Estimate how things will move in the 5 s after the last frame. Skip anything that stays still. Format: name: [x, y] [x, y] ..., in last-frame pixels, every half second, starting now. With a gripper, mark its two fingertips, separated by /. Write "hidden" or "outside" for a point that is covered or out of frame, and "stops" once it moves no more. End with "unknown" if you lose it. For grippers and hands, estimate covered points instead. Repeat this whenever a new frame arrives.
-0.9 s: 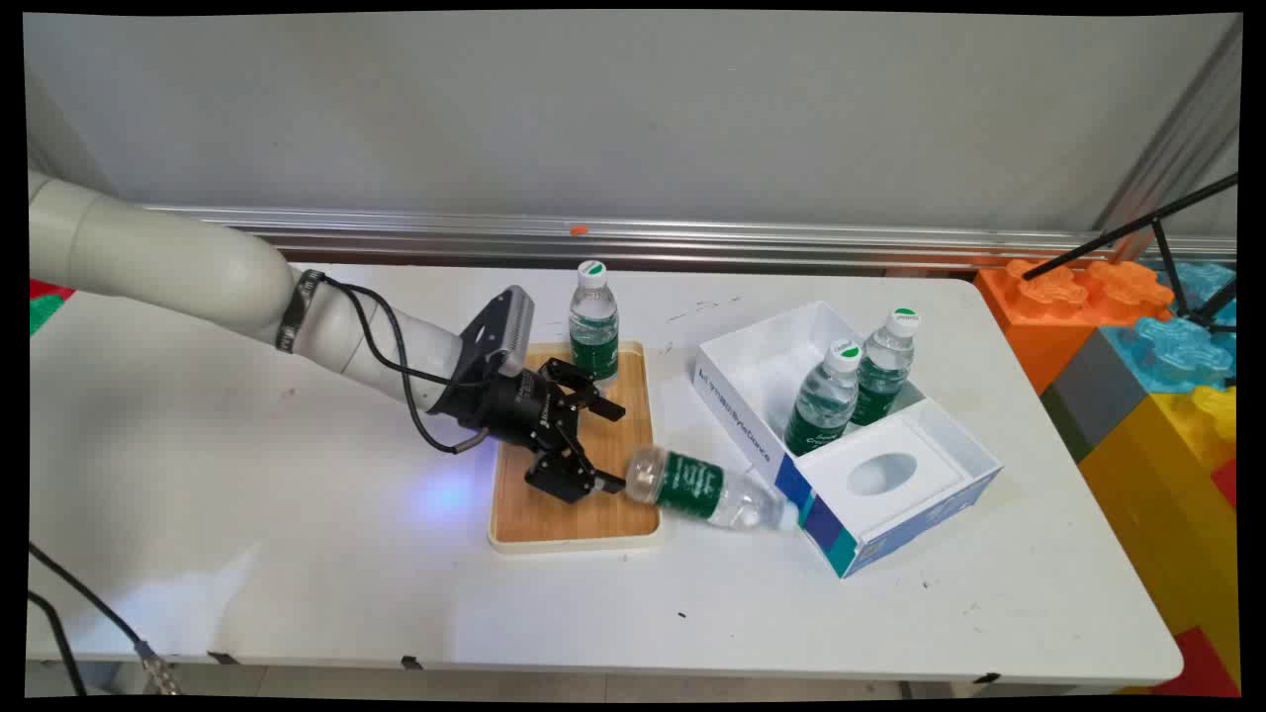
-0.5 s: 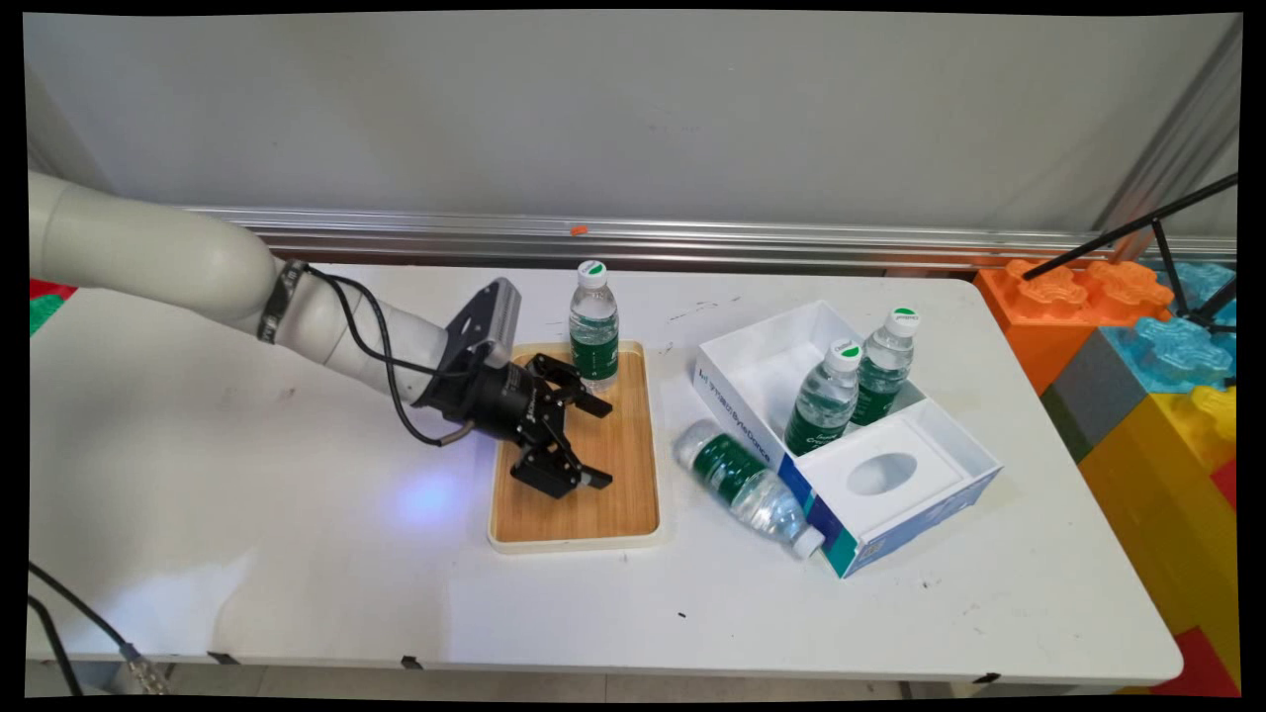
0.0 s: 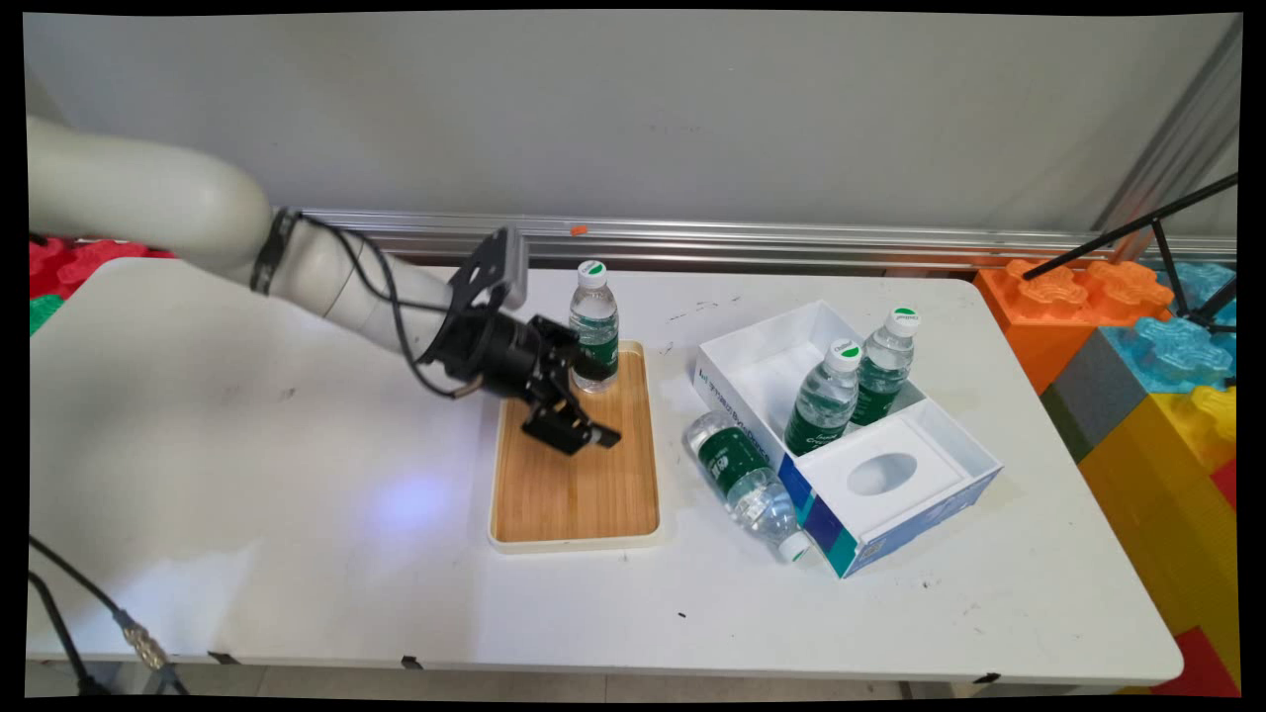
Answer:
water bottle with green label: [746, 483] [725, 492] [716, 498] stops
water bottle with green label: [823, 403] [823, 403] [823, 403] [823, 403] [824, 403] [828, 402] [837, 374] [807, 312] [714, 277] [617, 284] [565, 293]
black two-finger gripper: [619, 437]/[603, 372] [679, 420]/[657, 353] [733, 419]/[710, 362] [792, 420]/[769, 370] [844, 426]/[819, 375] [862, 427]/[837, 381] [874, 396]/[849, 355] [849, 329]/[822, 289] [750, 295]/[728, 253] [644, 302]/[629, 259] [590, 309]/[577, 266]

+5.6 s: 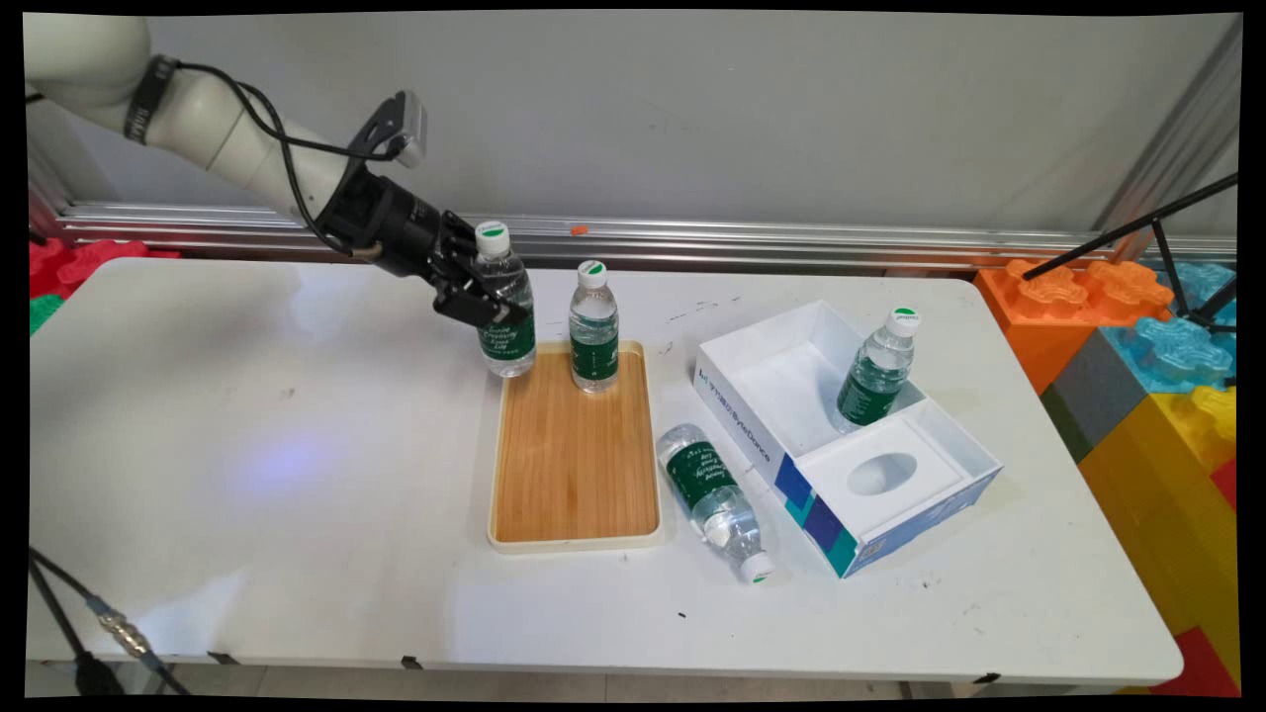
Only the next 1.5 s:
water bottle with green label: [502, 303] [515, 325] [527, 347] [538, 368]
black two-finger gripper: [524, 316]/[514, 275] [531, 341]/[530, 297] [538, 366]/[545, 319] [544, 390]/[560, 340]

